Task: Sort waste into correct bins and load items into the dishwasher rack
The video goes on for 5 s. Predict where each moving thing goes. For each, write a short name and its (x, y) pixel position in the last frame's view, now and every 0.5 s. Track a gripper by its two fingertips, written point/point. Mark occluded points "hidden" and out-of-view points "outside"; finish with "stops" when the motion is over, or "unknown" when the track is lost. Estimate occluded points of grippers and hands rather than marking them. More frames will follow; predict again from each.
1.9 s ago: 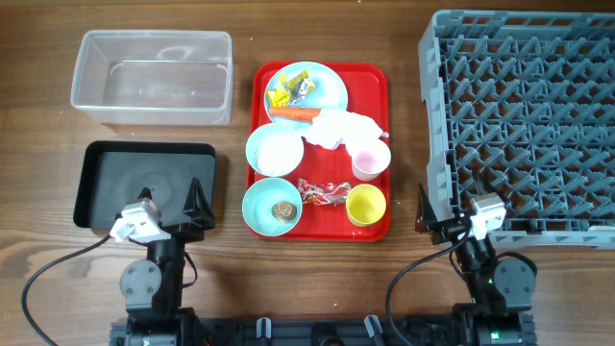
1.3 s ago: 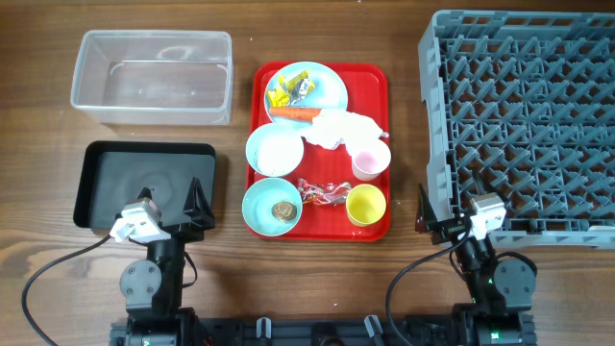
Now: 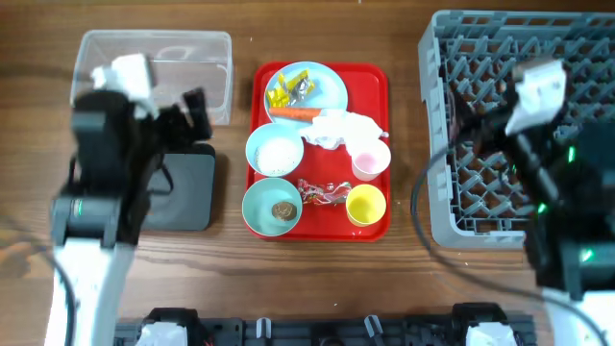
pink cup: (370, 159) (370, 159) (370, 159) (356, 108) (348, 80) (350, 77) (355, 66) (369, 52) (369, 52) (358, 54) (368, 60)
robot's left gripper: (144, 99)/(201, 93) (304, 93)/(344, 101) (351, 143)/(367, 147) (347, 136)/(347, 136) (325, 74)/(325, 74) (334, 76)/(335, 76) (334, 70)/(334, 70) (343, 59)/(343, 59) (344, 56)/(344, 56) (348, 59)/(348, 59) (343, 57)/(343, 57)
robot's right gripper: (448, 86)/(516, 63) (412, 83)/(454, 69) (464, 88)/(503, 90) (461, 87)/(493, 89) (394, 85)/(397, 70) (347, 96)/(347, 77) (345, 84)/(349, 73) (420, 40)/(427, 44) (394, 60)/(387, 43) (413, 51)/(407, 36) (404, 56)/(398, 35)

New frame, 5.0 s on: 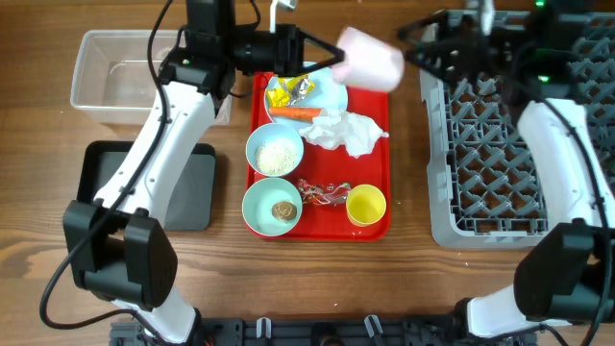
pink cup: (368, 60) (371, 61) (371, 57) (374, 55) (377, 54) (389, 46) (454, 27) (492, 97) (536, 173) (536, 206) (530, 212)
robot's left gripper: (343, 57)/(343, 57) (348, 57)/(348, 57) (348, 54)/(348, 54) (347, 56)/(348, 56) (355, 60)/(355, 60) (354, 63)/(359, 62) (344, 60)/(351, 58) (290, 78)/(315, 66) (271, 82)/(297, 71) (267, 87)/(293, 76) (266, 90)/(293, 78)
robot's right gripper: (404, 56)/(398, 35) (375, 75)/(366, 60) (373, 79)/(367, 63) (373, 77)/(367, 62) (375, 68)/(368, 49) (386, 61)/(381, 45) (446, 32)/(450, 29) (489, 82)/(518, 96) (535, 168)/(563, 191) (530, 190)/(558, 213) (525, 184)/(562, 217)

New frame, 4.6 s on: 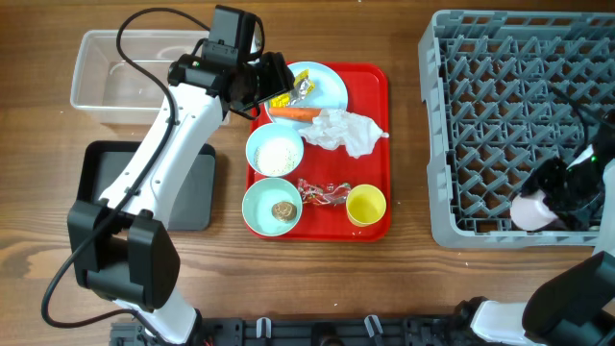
yellow cup: (365, 205) (365, 205) (365, 205) (359, 173) (350, 120) (342, 77) (346, 73) (373, 65) (418, 87) (587, 145) (598, 192)
robot's left gripper: (266, 89)/(293, 78) (266, 89)/(293, 79) (339, 171)/(363, 188) (344, 196)/(345, 196) (323, 81)/(323, 81) (332, 80)/(332, 80) (332, 80)/(332, 80) (322, 87)/(333, 85) (305, 84)/(321, 83) (300, 87)/(316, 88) (304, 97)/(326, 100)
robot's right gripper: (526, 196)/(553, 219) (525, 176)/(561, 209) (487, 117)/(531, 138) (491, 118)/(535, 139) (430, 92)/(444, 81) (343, 95)/(343, 72) (340, 92)/(336, 77) (373, 78)/(370, 67) (415, 91)/(438, 96) (582, 134)/(610, 160) (601, 181)/outside

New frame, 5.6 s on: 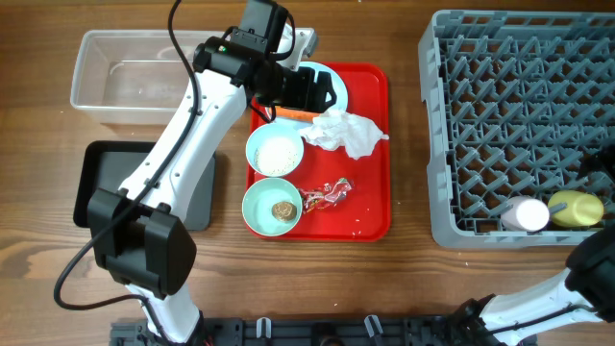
light blue bowl: (275, 150) (275, 150) (276, 150) (278, 153) (273, 153) (248, 143) (203, 162) (172, 154) (169, 137) (193, 131) (227, 127)
white rice: (277, 156) (277, 156) (277, 156) (279, 160) (275, 160) (250, 148) hidden (152, 190) stops
robot's left gripper: (296, 95)/(335, 100) (282, 113)/(305, 116) (288, 152)/(303, 155) (293, 157)/(309, 160) (302, 163)/(302, 163) (276, 126)/(276, 126) (216, 150)/(217, 150) (147, 144)/(147, 144) (139, 133)/(139, 133) (141, 136)/(141, 136) (243, 116)/(243, 116)
robot's right gripper: (582, 179)/outside (497, 59)/(548, 77) (474, 53)/(526, 68) (471, 56)/(522, 70) (474, 56)/(525, 71) (476, 57)/(528, 71) (476, 57)/(528, 71) (476, 58)/(528, 73) (475, 62)/(527, 77) (474, 65)/(526, 80) (474, 67)/(526, 82)

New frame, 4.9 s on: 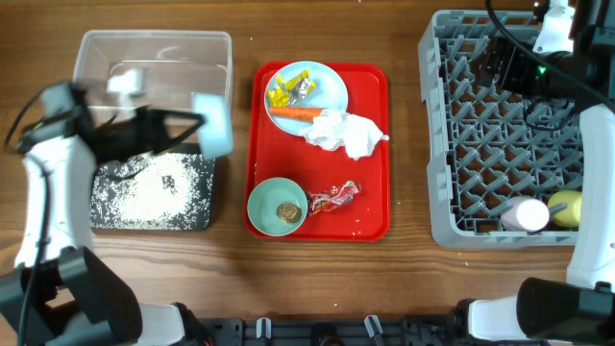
light blue bowl: (212, 126) (283, 133) (329, 167) (333, 167) stops
green bowl: (277, 207) (277, 207) (277, 207) (277, 207) (254, 188) (215, 157) (152, 171) (194, 144) (241, 146) (274, 176) (275, 178)
brown round food scrap: (288, 212) (288, 212) (288, 212) hidden hidden hidden hidden hidden (142, 192) stops
robot's left gripper: (197, 120)/(197, 120) (312, 132)/(312, 132) (331, 147)/(360, 165) (295, 205)/(315, 213) (302, 221)/(306, 223) (252, 151)/(252, 151) (154, 161)/(154, 161) (140, 144)/(140, 144) (284, 158)/(284, 158) (297, 181)/(322, 190) (295, 71)/(333, 81)
robot's right gripper: (474, 65)/(526, 80) (473, 70)/(525, 85) (473, 71)/(525, 86) (462, 77)/(510, 92) stops

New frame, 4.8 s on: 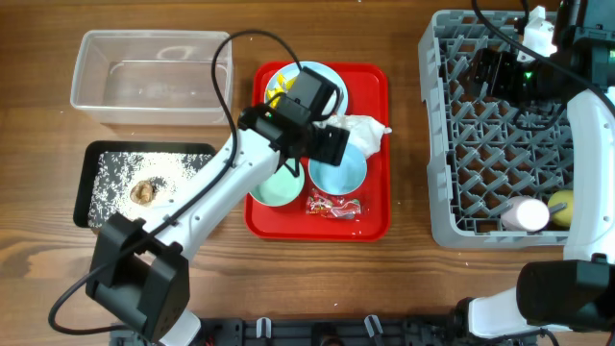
yellow foil wrapper: (290, 88) (283, 69) (275, 50) (260, 41) (213, 76) (185, 96) (185, 96) (185, 96) (185, 96) (184, 96) (180, 96)
crumpled white napkin: (347, 136) (347, 136) (347, 136) (347, 136) (347, 136) (348, 134) (350, 131) (352, 128) (243, 85) (195, 68) (188, 70)
red candy wrapper: (333, 205) (333, 205) (333, 205) (333, 205) (333, 205) (332, 207) (330, 213) (328, 218) (328, 218) (331, 219) (335, 221)
light blue plate: (306, 99) (306, 99) (306, 99) (306, 99) (306, 99) (308, 100) (313, 102) (319, 105) stops
orange carrot: hidden hidden hidden (303, 114) (303, 114) (303, 114) hidden hidden (325, 118) stops
robot's left gripper: (308, 137)/(342, 149) (277, 76)/(310, 82) (305, 93)/(305, 93) (231, 51)/(231, 51) (245, 71)/(286, 77) (343, 113)/(373, 135) (356, 129)/(356, 129) (358, 114)/(358, 114) (186, 45)/(207, 44) (272, 145)/(313, 158) (307, 215)/(345, 233)

